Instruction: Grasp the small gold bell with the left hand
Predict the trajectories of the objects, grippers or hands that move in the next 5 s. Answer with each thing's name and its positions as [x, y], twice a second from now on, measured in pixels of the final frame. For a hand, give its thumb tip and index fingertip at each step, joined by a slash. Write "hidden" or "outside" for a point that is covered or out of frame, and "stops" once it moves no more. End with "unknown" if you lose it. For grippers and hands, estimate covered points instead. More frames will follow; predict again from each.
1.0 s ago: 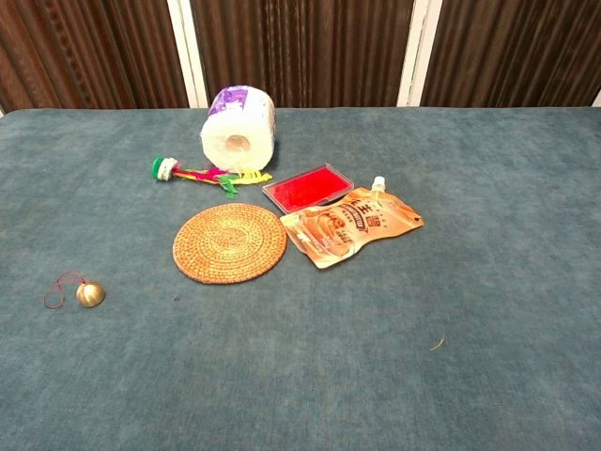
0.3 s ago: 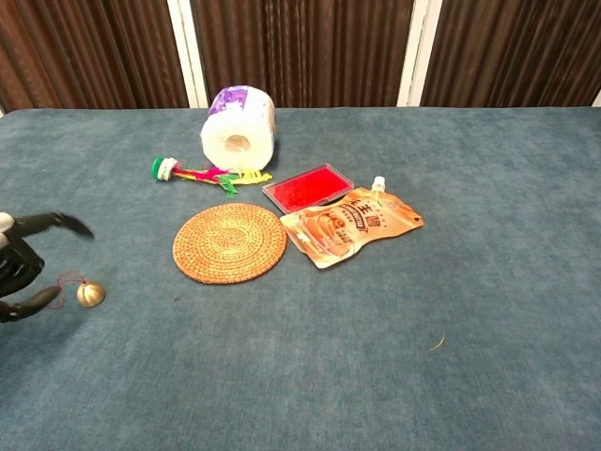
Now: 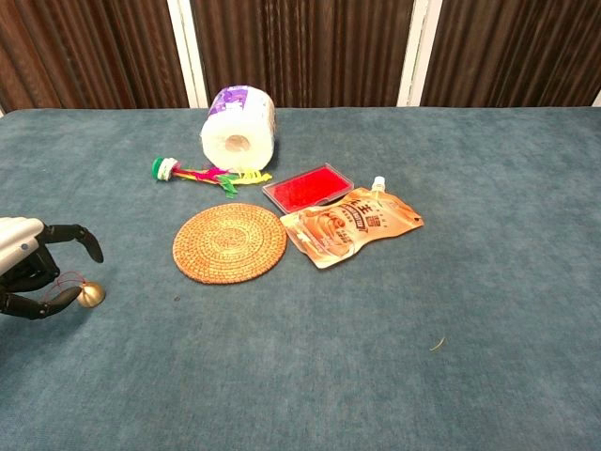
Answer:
small gold bell with red cord: [90, 294] [90, 294] [91, 294] [92, 295] [94, 292] [86, 271] [73, 243] [77, 272] [81, 288] stops
left robot hand: [80, 289]/[100, 260] [83, 287]/[86, 276] [85, 288]/[87, 282] [85, 288]/[83, 283] [85, 285]/[82, 281] [75, 262]/[73, 258] [57, 237]/[54, 234] [68, 264]/[64, 260] [69, 280]/[81, 254] [65, 284]/[100, 223] outside

